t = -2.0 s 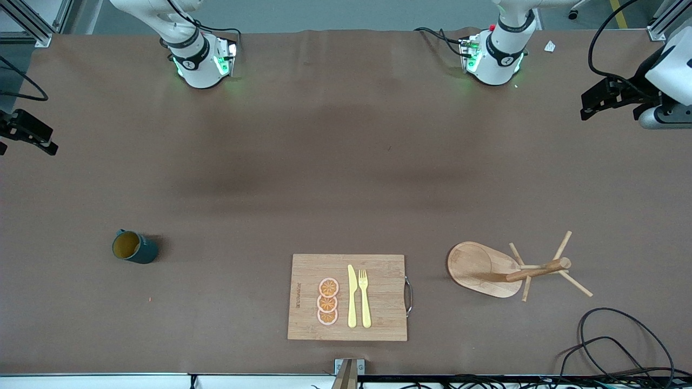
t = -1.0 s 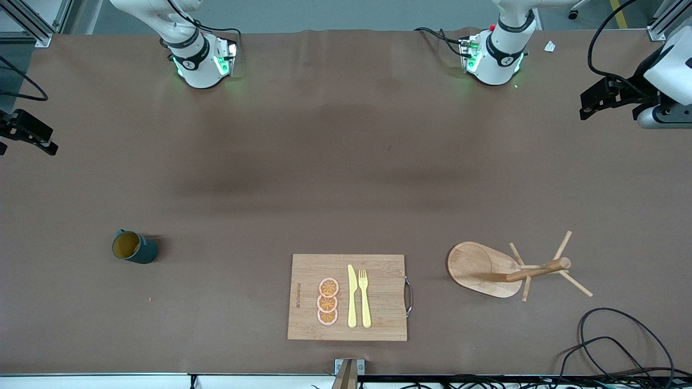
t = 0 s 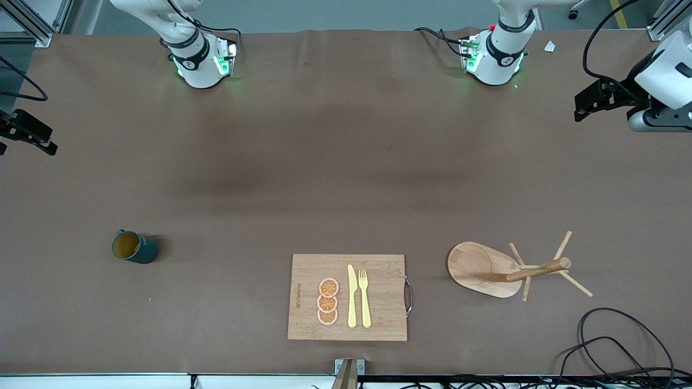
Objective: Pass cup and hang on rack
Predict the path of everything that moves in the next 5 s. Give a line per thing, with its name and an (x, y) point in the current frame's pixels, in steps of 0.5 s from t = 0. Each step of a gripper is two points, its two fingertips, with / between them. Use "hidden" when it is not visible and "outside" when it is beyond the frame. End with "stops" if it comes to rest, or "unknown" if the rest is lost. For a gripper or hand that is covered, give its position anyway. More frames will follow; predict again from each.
dark teal mug: (134, 247) (134, 247) (134, 247) (134, 247) (134, 247) (136, 249) (142, 252) (196, 259) (296, 240) (380, 214) (394, 208)
robot's left gripper: (578, 118)/(626, 118) (578, 118)/(627, 118) (579, 119)/(627, 120) (578, 120)/(626, 121) (579, 121)/(627, 121) (580, 120)/(628, 122) (580, 121)/(628, 123) (582, 123)/(630, 125) (581, 125)/(629, 126) (578, 128)/(625, 129) (570, 131)/(616, 134)
robot's right gripper: (5, 151)/(53, 151) (2, 153)/(50, 154) (30, 189)/(73, 190) (95, 226)/(128, 226) (120, 243)/(150, 244) (135, 248)/(152, 249) (141, 251)/(143, 251) (191, 257)/(193, 256) (302, 230)/(303, 229) (390, 204)/(392, 203) (398, 202)/(402, 201)

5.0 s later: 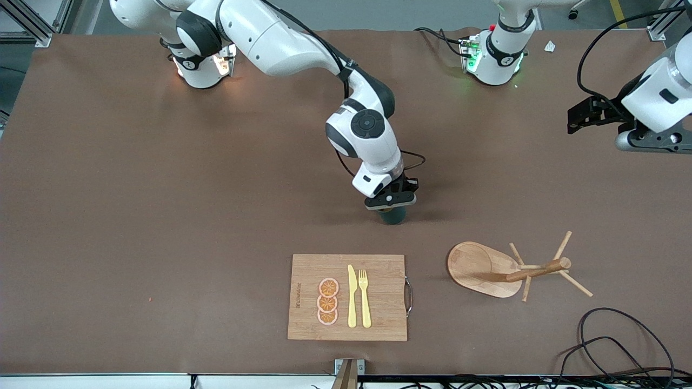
dark teal mug: (394, 209) (395, 208) (396, 207) (396, 207) (396, 207) (396, 207) (396, 207) (396, 209) (397, 211) (420, 214) (451, 217)
robot's left gripper: (571, 130)/(617, 133) (553, 161)/(595, 154) (468, 197)/(503, 181) (392, 202)/(419, 181) (357, 202)/(376, 179) (364, 202)/(378, 180) (373, 210)/(384, 189) (378, 208)/(385, 196) (378, 208)/(381, 202) (389, 206)/(393, 200) (421, 205)/(423, 197)
robot's right gripper: (399, 201)/(401, 201) (369, 220)/(396, 219) (253, 268)/(287, 274) (148, 271)/(184, 283) (69, 236)/(106, 247) (6, 206)/(47, 211) (0, 173)/(45, 175) (6, 165)/(53, 166) outside/(45, 160) outside/(43, 163) outside/(44, 169)

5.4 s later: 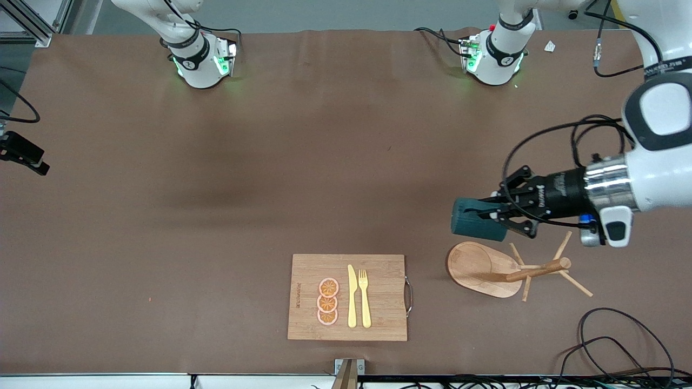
dark teal mug: (479, 219) (495, 241) (501, 257) (512, 268) (518, 270) stops
robot's left gripper: (479, 214)/(480, 205) (508, 245)/(507, 235) (512, 259)/(509, 249) (524, 269)/(521, 260) (530, 271)/(527, 262) (529, 270)/(526, 261) (531, 269)/(529, 260) (531, 269)/(529, 261) (540, 271)/(537, 259) (548, 282)/(537, 245) (530, 254)/(530, 218)
robot's right gripper: outside/(44, 171) (3, 158)/(49, 160) stops

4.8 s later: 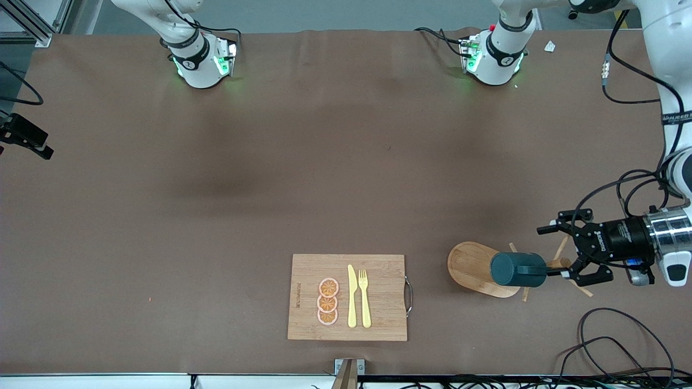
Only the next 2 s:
robot's left gripper: (546, 271)/(538, 232) (522, 223)/(541, 197) (555, 178)/(598, 166) (584, 119)/(630, 113) (576, 110)/(621, 105)

